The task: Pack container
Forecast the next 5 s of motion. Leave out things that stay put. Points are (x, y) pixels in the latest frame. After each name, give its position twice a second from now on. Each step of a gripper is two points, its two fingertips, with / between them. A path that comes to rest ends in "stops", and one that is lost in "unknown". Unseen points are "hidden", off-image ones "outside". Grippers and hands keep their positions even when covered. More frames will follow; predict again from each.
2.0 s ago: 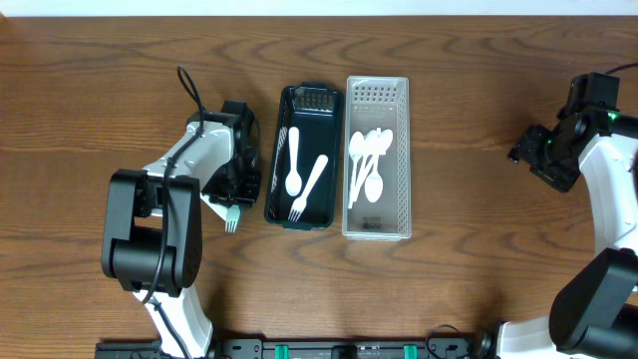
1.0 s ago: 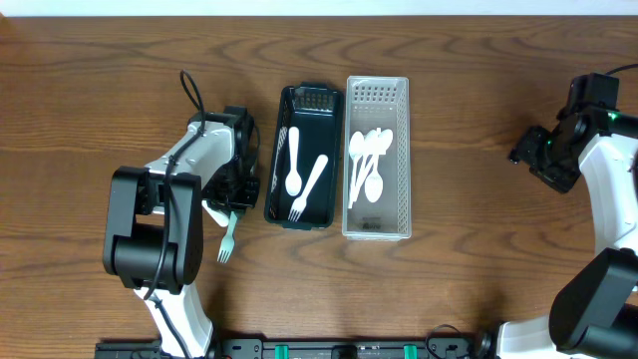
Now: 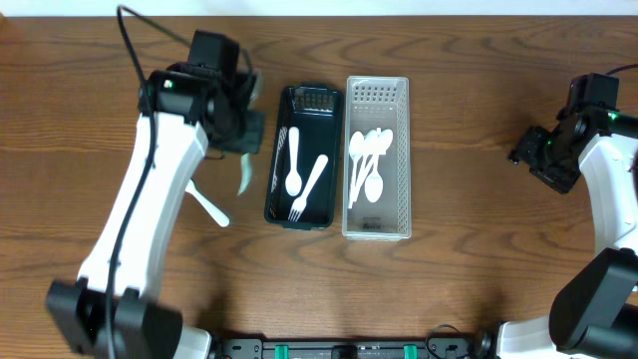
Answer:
mint green plastic fork: (246, 163) (283, 179) (302, 184) stops
white plastic fork: (201, 199) (201, 199) (201, 199) (201, 199) (201, 199) (201, 199) (201, 199) (207, 201) (217, 207) (255, 171) (286, 176)
robot's left gripper: (254, 133)/(255, 133) (297, 144)/(315, 149) (208, 132)/(245, 122) (165, 182)/(188, 156) (171, 192)/(194, 169) (174, 192)/(195, 175) (175, 189)/(195, 176) (185, 185)/(195, 178) (200, 191)/(209, 185) (249, 132)/(260, 132) (285, 139)/(304, 146)

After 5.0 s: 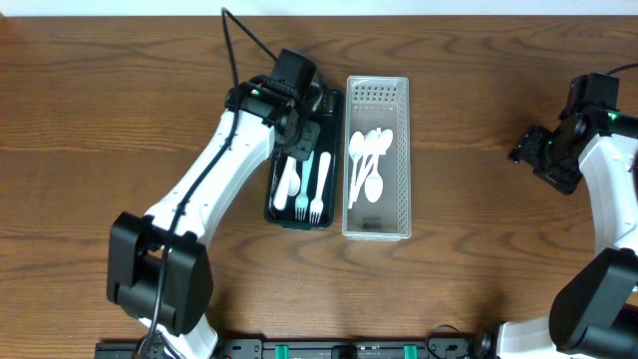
clear basket of white spoons: (377, 158) (377, 158) (377, 158) (364, 158) stops
robot's left gripper: (285, 139)/(304, 146) (225, 119)/(271, 130) (143, 155)/(201, 152) (144, 157)/(202, 154) (93, 171)/(165, 164) (49, 286)/(136, 269) (52, 291)/(138, 274) stops
robot's right gripper: (516, 157)/(549, 178) (509, 157)/(540, 175) (448, 147)/(449, 147) (400, 151)/(400, 151) (463, 115)/(463, 115) (512, 196)/(546, 185) (492, 236)/(566, 211) (479, 277)/(544, 256) (494, 227)/(567, 214) (458, 223)/(514, 212) (454, 224)/(509, 215)

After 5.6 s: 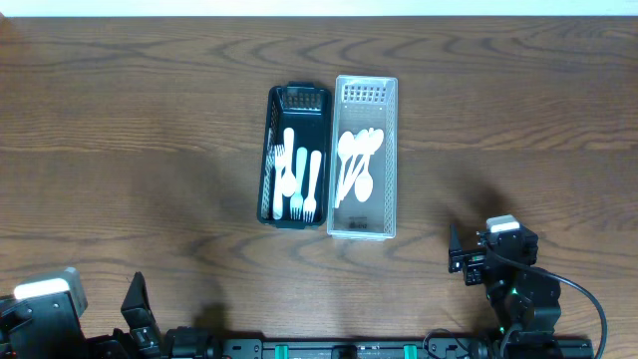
robot's left gripper: (52, 291)/(139, 274) (52, 291)/(139, 274) (50, 241)/(137, 226) (152, 180)/(212, 180) (172, 208)/(226, 209) (180, 211)/(231, 212) stops

